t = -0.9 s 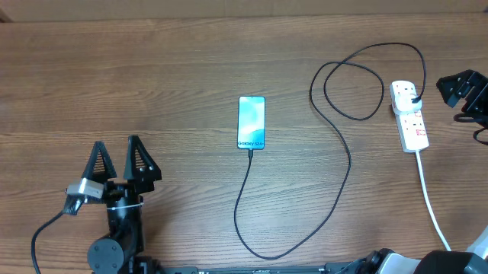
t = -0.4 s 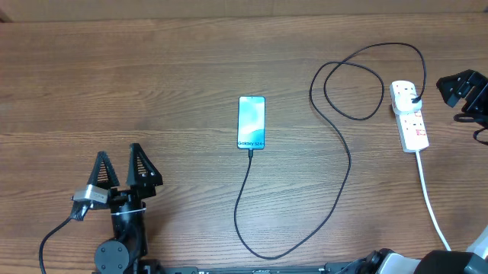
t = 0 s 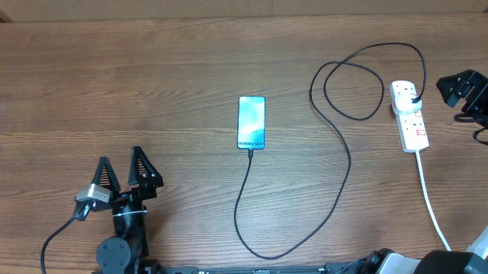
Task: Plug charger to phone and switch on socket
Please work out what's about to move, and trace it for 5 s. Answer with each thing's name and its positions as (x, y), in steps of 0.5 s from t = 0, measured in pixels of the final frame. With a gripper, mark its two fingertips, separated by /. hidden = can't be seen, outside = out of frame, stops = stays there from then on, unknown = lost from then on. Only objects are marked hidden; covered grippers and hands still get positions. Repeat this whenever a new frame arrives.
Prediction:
robot's left gripper: (105, 158)/(136, 147) (116, 168)/(145, 153) (122, 166)/(159, 158) (126, 163)/(165, 159) stops
robot's right gripper: (441, 86)/(474, 105) (441, 86)/(474, 105) (441, 86)/(474, 106) (441, 86)/(474, 106) (441, 86)/(474, 106) (441, 86)/(474, 106) (441, 86)/(474, 106) (413, 65)/(461, 65) (347, 122)/(390, 108) (335, 159)/(372, 149) (344, 158)/(385, 150)

